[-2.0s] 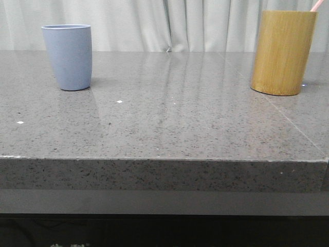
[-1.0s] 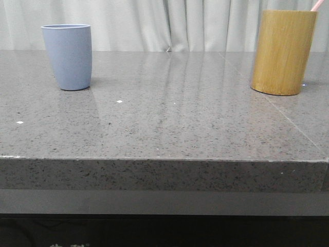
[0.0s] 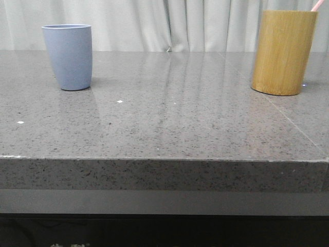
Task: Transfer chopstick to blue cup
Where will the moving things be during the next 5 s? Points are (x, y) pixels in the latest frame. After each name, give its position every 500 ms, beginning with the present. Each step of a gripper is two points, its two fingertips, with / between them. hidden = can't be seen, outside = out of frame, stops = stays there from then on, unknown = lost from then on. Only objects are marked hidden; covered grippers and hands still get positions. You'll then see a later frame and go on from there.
blue cup: (70, 57) (70, 57) (70, 57) (70, 57) (70, 57) (80, 47) (148, 31) (179, 36) (183, 54) (184, 58) (184, 58)
black gripper: outside outside outside (37, 34)/(69, 37) (42, 37)/(59, 39) (55, 28)/(63, 29) outside outside (163, 41)/(172, 41) outside outside

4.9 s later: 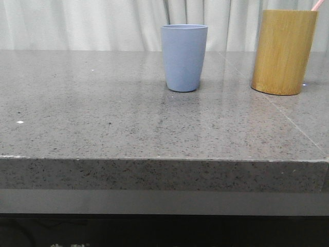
pink chopstick: (309, 16) (309, 16) (309, 16) (302, 9) hidden (185, 10) (191, 16) (199, 21) (203, 22) stops

